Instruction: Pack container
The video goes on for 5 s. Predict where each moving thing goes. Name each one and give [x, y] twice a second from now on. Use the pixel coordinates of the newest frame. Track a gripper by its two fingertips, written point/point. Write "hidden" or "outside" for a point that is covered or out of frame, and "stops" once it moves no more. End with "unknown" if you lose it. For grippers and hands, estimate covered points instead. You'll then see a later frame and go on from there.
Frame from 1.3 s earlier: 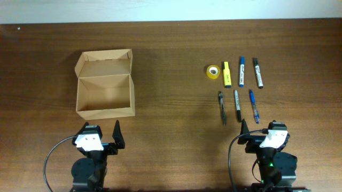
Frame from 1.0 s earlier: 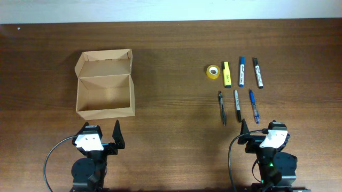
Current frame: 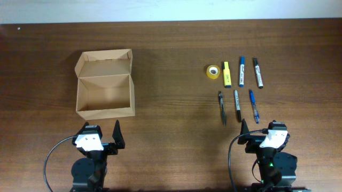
robot's left gripper: [89, 124]/[117, 121] [89, 124]/[117, 121] [88, 124]/[116, 121] [91, 124]/[119, 122] [96, 98]/[124, 97] [98, 92]/[126, 91] [100, 93]/[128, 92] [110, 92]/[130, 90] [118, 85]/[135, 83] [124, 94]/[136, 92] [134, 91]/[135, 91]
robot's right gripper: [244, 120]/[272, 121] [244, 120]/[272, 121] [244, 120]/[272, 121] [248, 120]/[277, 121] [244, 121]/[272, 121] [238, 122]/[263, 122] [247, 98]/[274, 100] [280, 89]/[306, 99] [279, 90]/[305, 101] stops

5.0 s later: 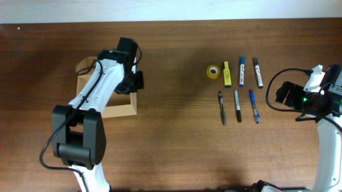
open cardboard box: [106, 86] [126, 85] [146, 84] [165, 83] stops
robot's left gripper: [134, 91]/[135, 91] [175, 80]/[175, 80] [192, 85]/[192, 85] [188, 90]/[195, 90] [189, 78]/[204, 78] [150, 52]/[173, 51] [83, 56]/[112, 50] [74, 57]/[103, 50] stops
robot's right gripper: [278, 92]/[304, 103] [277, 93]/[303, 104] [274, 97]/[300, 107] [272, 97]/[297, 108] [270, 94]/[294, 104] [268, 82]/[288, 89] [230, 54]/[249, 55] [213, 66]/[229, 66] [204, 66]/[220, 63] [203, 70]/[217, 67] [201, 74]/[214, 71]

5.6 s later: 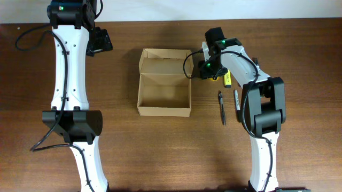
yellow tape roll: [214, 74] [216, 75] [219, 62] [201, 70] [183, 79] [168, 90] [165, 99] stops
robot's right gripper: [202, 76]/[212, 75] [213, 75]/[213, 75] [215, 59]/[215, 59] [185, 52]/[186, 52] [172, 67]/[172, 67] [164, 92]/[164, 92] [162, 103]/[168, 98] [163, 70]/[173, 62] [224, 41]/[239, 40] [220, 55]/[234, 55] [220, 69]/[233, 70]

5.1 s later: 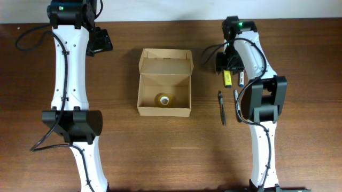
yellow highlighter: [227, 75] [225, 75] [228, 65] [200, 30] [178, 63] [164, 94] [166, 101] hidden hidden hidden hidden
robot's right gripper: [219, 73]/[232, 74] [225, 77]/[226, 77] [227, 68]/[228, 68] [196, 38]/[198, 37] [171, 68]/[171, 67] [166, 96]/[166, 95] [168, 106]/[170, 101] [166, 70]/[173, 61] [233, 39]/[246, 36] [238, 69]/[248, 71] [234, 73]/[244, 74]

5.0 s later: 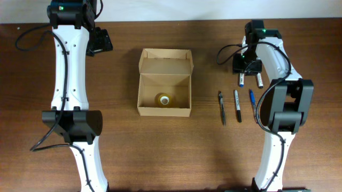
white marker with blue cap: [242, 71] [242, 71] [238, 60] hidden [164, 70] [164, 94] [166, 94] [168, 94] stops
robot's right gripper: [234, 73]/[244, 74] [239, 77]/[242, 78] [236, 70]/[237, 70] [199, 36]/[199, 36] [169, 75]/[169, 75] [169, 97]/[169, 97] [171, 104]/[175, 95] [166, 76]/[174, 63] [224, 47]/[239, 43] [248, 69]/[262, 69] [254, 70]/[267, 70]

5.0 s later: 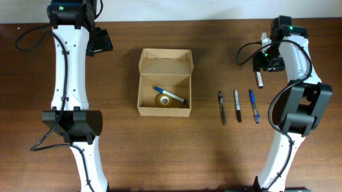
white marker with black cap: [258, 73] [258, 73] [255, 75] [238, 50] [194, 53] [166, 84] [167, 90] [168, 90] stops
robot's right gripper: [254, 70]/[267, 70] [252, 78]/[262, 78] [255, 80]/[255, 80] [246, 34]/[246, 34] [186, 59]/[186, 59] [171, 91]/[171, 91] [168, 90]/[168, 90] [169, 101]/[174, 89] [170, 65]/[173, 62] [229, 58]/[236, 55] [223, 101]/[230, 100]

